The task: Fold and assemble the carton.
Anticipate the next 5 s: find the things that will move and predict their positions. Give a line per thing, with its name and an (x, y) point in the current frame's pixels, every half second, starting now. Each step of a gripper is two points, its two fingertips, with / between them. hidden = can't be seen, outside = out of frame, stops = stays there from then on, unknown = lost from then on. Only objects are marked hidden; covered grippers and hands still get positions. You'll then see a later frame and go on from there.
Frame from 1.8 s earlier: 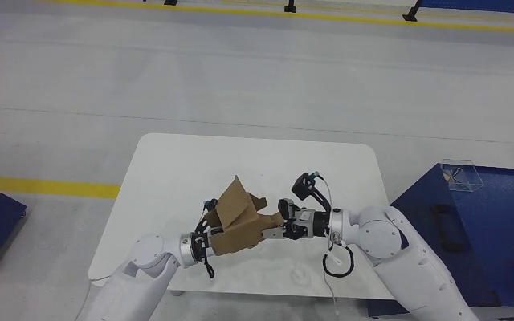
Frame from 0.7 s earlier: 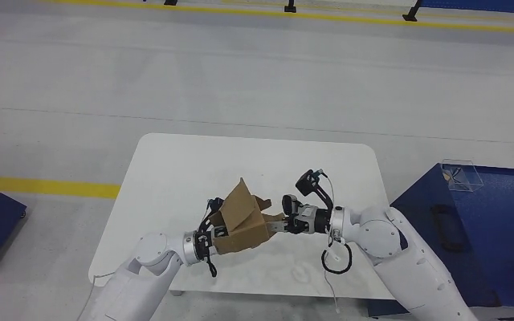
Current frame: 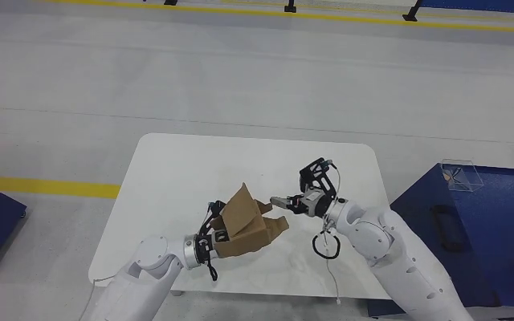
robot's right gripper: (270, 201)/(301, 179) (261, 210)/(293, 184) (255, 218)/(288, 189) (252, 220)/(285, 191) (251, 220)/(284, 192) (251, 219)/(283, 191) (252, 218)/(282, 190) (283, 213)/(312, 192) (266, 230)/(289, 204) (265, 223)/(288, 197) (261, 220)/(286, 193)

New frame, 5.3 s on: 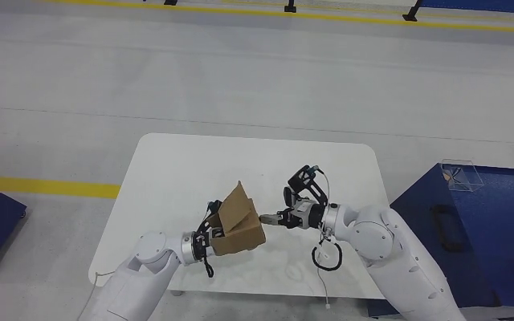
brown cardboard carton: (237, 226) (240, 228) (239, 229) (239, 228) (241, 227) (246, 226) (250, 226) (251, 226) (258, 219) (268, 214) (258, 218)
robot's left gripper: (261, 232)/(261, 232) (263, 235)/(263, 235) (261, 236)/(261, 235) (260, 234)/(260, 234) (263, 236)/(263, 236) (263, 238)/(263, 237) (272, 233)/(272, 233) (274, 231)/(274, 231) (275, 232)/(275, 232) (295, 225)/(295, 224) (281, 226)/(281, 226)
robot's right gripper: (260, 220)/(286, 194) (260, 220)/(286, 193) (256, 223)/(283, 194) (267, 215)/(295, 191) (259, 224)/(284, 199) (271, 214)/(296, 193) (335, 171)/(363, 163) stops

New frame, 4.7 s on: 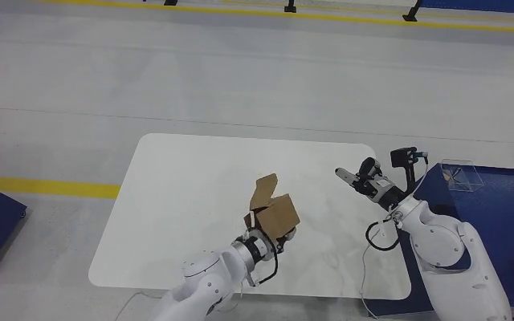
brown cardboard carton: (272, 213) (249, 222) (248, 225) (246, 228) stops
robot's left gripper: (291, 224)/(291, 224) (267, 235)/(267, 234) (255, 242)/(254, 242) (273, 248)/(251, 227) (283, 246)/(250, 205) (289, 246)/(264, 200) (288, 245)/(263, 199) (224, 271)/(233, 223) (222, 274)/(234, 229) (229, 273)/(242, 229) (227, 276)/(240, 232)
robot's right gripper: (336, 171)/(363, 163) (336, 171)/(363, 163) (336, 171)/(363, 163) (336, 171)/(363, 163) (336, 171)/(363, 163) (336, 171)/(363, 163) (333, 174)/(362, 167) (287, 210)/(317, 195) (264, 222)/(292, 204) (255, 226)/(283, 206) (251, 227)/(280, 207)

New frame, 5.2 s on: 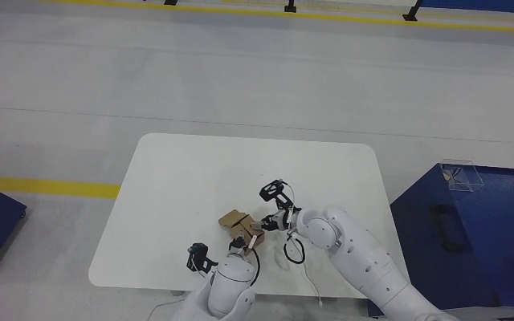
brown cardboard carton: (244, 229) (244, 229) (244, 229) (244, 229) (244, 229) (244, 229) (243, 228) (239, 227) (234, 224) stops
robot's left gripper: (228, 274)/(241, 229) (229, 273)/(242, 229) (226, 268)/(237, 223) (218, 252)/(223, 206) stops
robot's right gripper: (250, 226)/(279, 206) (252, 224)/(281, 205) (253, 217)/(282, 201) (255, 209)/(284, 190) (274, 205)/(302, 180) (282, 241)/(308, 211) (265, 239)/(290, 210) (257, 227)/(284, 201) (251, 218)/(279, 194) (252, 215)/(281, 194) (249, 210)/(285, 187)

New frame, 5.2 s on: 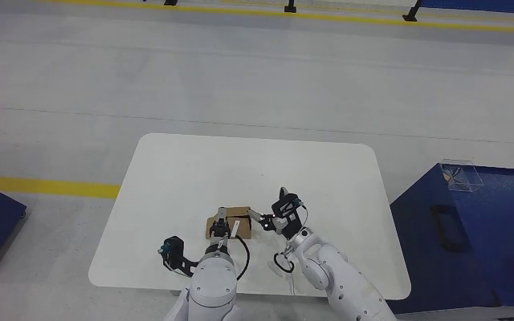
robot's left gripper: (218, 253)/(223, 206) (218, 253)/(223, 206) (226, 246)/(222, 205) (219, 227)/(213, 196) (219, 226)/(214, 204) (220, 237)/(218, 215) (219, 240)/(205, 218) (217, 237)/(203, 216) (213, 232)/(197, 215) (206, 224)/(184, 214) (214, 216)/(191, 210)
robot's right gripper: (247, 212)/(282, 189) (247, 212)/(282, 189) (249, 212)/(283, 189) (243, 211)/(276, 189) (239, 213)/(272, 191) (239, 213)/(272, 191) (239, 213)/(272, 191) (239, 214)/(272, 192) (241, 214)/(274, 192) stops

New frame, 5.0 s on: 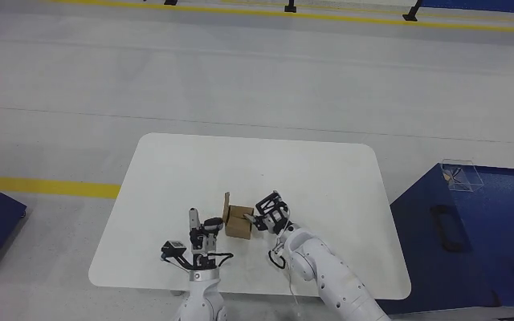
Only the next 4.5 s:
robot's left gripper: (214, 216)/(191, 210) (227, 213)/(211, 201) (224, 213)/(204, 204) (226, 216)/(204, 207) (203, 208)/(191, 192) (193, 211)/(190, 190) (186, 217)/(211, 193) (196, 226)/(218, 201) (210, 221)/(226, 207) (216, 225)/(232, 210)
robot's right gripper: (243, 216)/(276, 193) (262, 201)/(298, 184) (254, 219)/(287, 198) (244, 210)/(277, 189) (255, 194)/(289, 179) (260, 190)/(296, 177) (251, 193)/(287, 184) (249, 195)/(285, 187) (248, 197)/(285, 188) (246, 198)/(283, 188)

